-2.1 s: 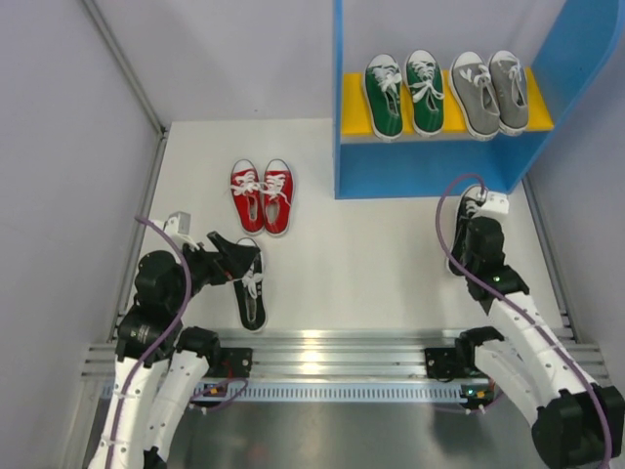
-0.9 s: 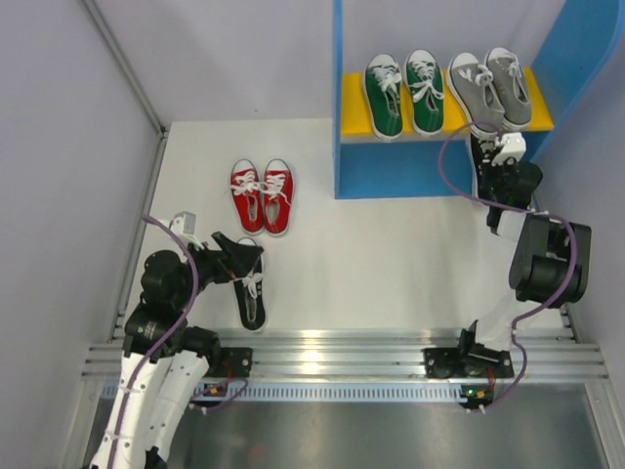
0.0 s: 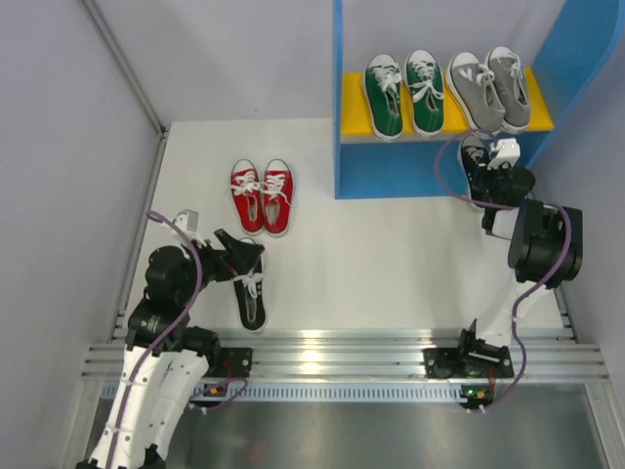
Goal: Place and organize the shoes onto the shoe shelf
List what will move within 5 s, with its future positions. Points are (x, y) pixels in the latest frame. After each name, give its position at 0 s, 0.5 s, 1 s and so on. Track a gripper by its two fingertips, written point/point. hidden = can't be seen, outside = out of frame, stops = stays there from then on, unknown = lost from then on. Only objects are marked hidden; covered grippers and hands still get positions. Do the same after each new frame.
black sneaker: (250, 284) (250, 284) (250, 284) (250, 284) (250, 284) (250, 284) (250, 284) (269, 280) (330, 264) (369, 250) (373, 246)
robot's left gripper: (237, 252)/(261, 246) (236, 252)/(261, 247) (236, 252)/(260, 248) (237, 253)/(261, 249) (233, 260)/(257, 249) (245, 286)/(273, 278) (240, 282)/(255, 276) (258, 282)/(259, 282) (333, 256)/(335, 255) (371, 246)/(373, 245) (359, 243)/(384, 230)
robot's right gripper: (477, 166)/(487, 165) (472, 166)/(497, 164) (471, 182)/(497, 178) (414, 184)/(450, 169) (360, 247)/(390, 226) (373, 253)/(405, 239) (382, 254)/(414, 240) (394, 254)/(428, 245) (419, 242)/(457, 237) (430, 242)/(469, 239) (420, 244)/(458, 239)

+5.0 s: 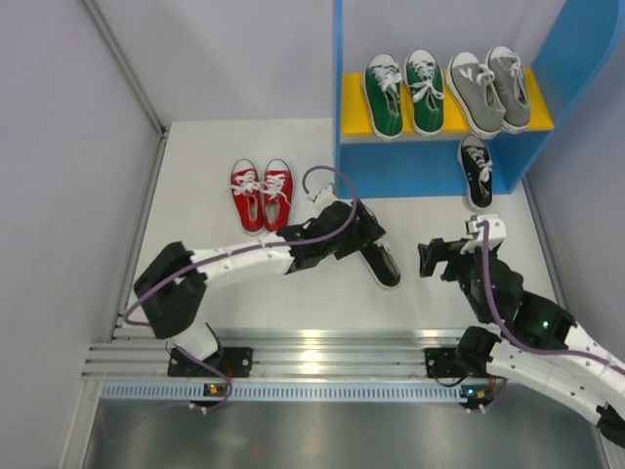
black sneaker: (373, 245) (372, 245) (372, 245) (372, 245) (374, 246) (384, 245) (438, 216) (447, 210) (447, 188) (447, 166) (447, 169)
robot's left gripper: (359, 243)/(384, 230) (285, 245)/(308, 234) (266, 261)/(289, 250) (265, 264)/(288, 254) (264, 264)/(288, 254) (265, 265)/(290, 256) (265, 265)/(289, 256) (261, 263)/(284, 253) (257, 265)/(280, 256) stops
robot's right gripper: (420, 244)/(458, 240) (381, 251)/(414, 242) (370, 250)/(397, 236) (366, 251)/(389, 239) (369, 248)/(381, 244) (385, 245)/(385, 245) (444, 206)/(444, 207) (450, 209)/(450, 210) (453, 184)/(453, 184) (451, 161)/(451, 161) (453, 166)/(453, 167)

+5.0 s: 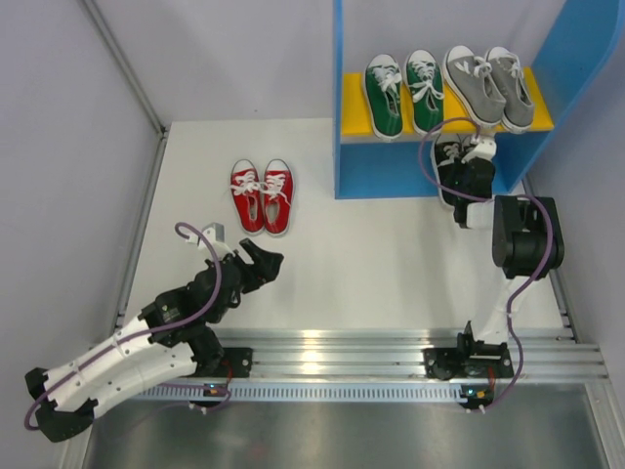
robot's left gripper: (256, 266)/(280, 256) (252, 267)/(276, 257) (252, 267)/(274, 257) (248, 264)/(273, 254) (251, 259)/(281, 251) (225, 258)/(251, 248) (212, 265)/(235, 254) (204, 269)/(225, 257) (199, 271)/(220, 259) stops
robot's right gripper: (453, 166)/(453, 167) (448, 165)/(457, 167) (454, 161)/(470, 165) (438, 183)/(458, 184) (352, 244)/(372, 234) (277, 194)/(299, 187) (258, 183)/(281, 180) (263, 196)/(285, 194) (260, 196)/(280, 193) (263, 196)/(283, 194) (262, 198)/(287, 195)

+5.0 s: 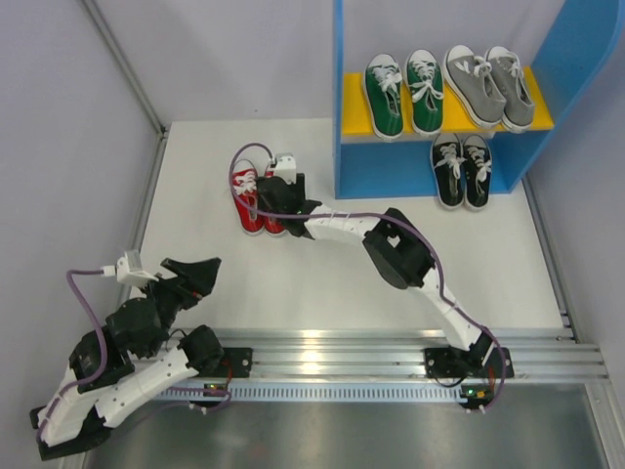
robot's right gripper: (262, 198)/(287, 195) (265, 202)/(290, 198) (263, 202)/(289, 197) (262, 199)/(288, 194) (251, 188)/(277, 184) (256, 197)/(282, 193) (261, 199)/(286, 196) (267, 200)/(292, 196) (256, 192)/(282, 187) (263, 198)/(288, 194) (270, 197)/(285, 194)

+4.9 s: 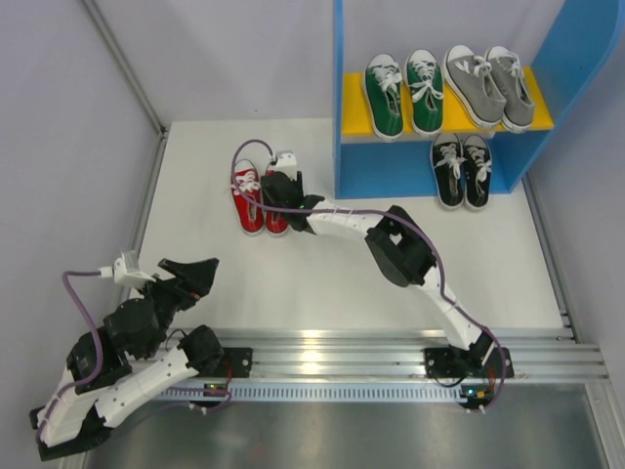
red sneaker: (277, 197) (280, 197) (317, 247) (372, 262) (411, 224) (415, 184) (406, 166) (405, 169) stops
robot's left gripper: (194, 273)/(214, 260) (193, 273)/(213, 260) (192, 272)/(212, 260) (193, 272)/(214, 259) (199, 269)/(221, 256) (198, 267)/(221, 254) (198, 267)/(222, 254) (197, 267)/(221, 254) (198, 267)/(221, 254) (227, 259)/(258, 249) (232, 229)/(264, 218)
robot's right gripper: (268, 197)/(286, 194) (279, 198)/(280, 198) (323, 243)/(323, 243) (385, 260)/(385, 260) (420, 225)/(420, 225) (417, 181)/(418, 181) (409, 163)/(409, 163) (406, 164)/(409, 163) (403, 167)/(415, 165) (403, 189)/(418, 185) (381, 242)/(397, 234)

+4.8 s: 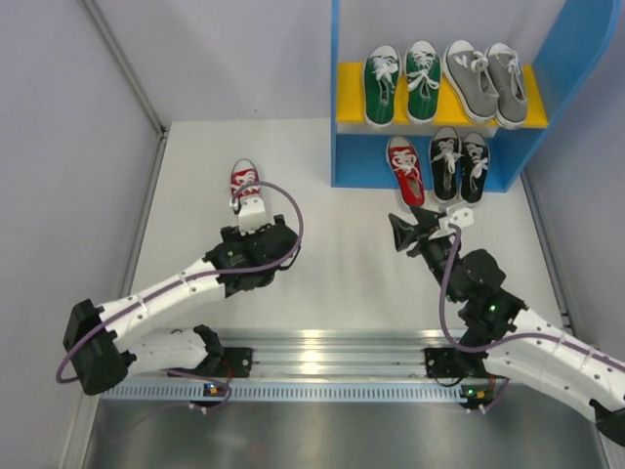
red sneaker: (247, 196) (247, 196) (247, 196) (247, 196) (247, 196) (256, 205) (280, 242) (322, 253) (356, 213) (361, 176) (363, 163)
robot's left gripper: (242, 247)/(276, 239) (235, 223)/(268, 216) (222, 210)/(255, 202) (235, 205)/(266, 198) (245, 202)/(264, 197) (253, 200)/(253, 200) (279, 249)/(279, 249) (330, 265)/(330, 265) (361, 217)/(361, 217) (369, 168)/(369, 168) (369, 159)/(369, 159)
robot's right gripper: (391, 213)/(408, 206) (378, 259)/(394, 250) (376, 261)/(392, 253) (376, 263)/(392, 255) (377, 264)/(394, 255) (380, 264)/(397, 256) (408, 246)/(432, 240) (432, 242)/(461, 239) (432, 246)/(461, 242) (430, 247)/(458, 242) (425, 249)/(453, 243)

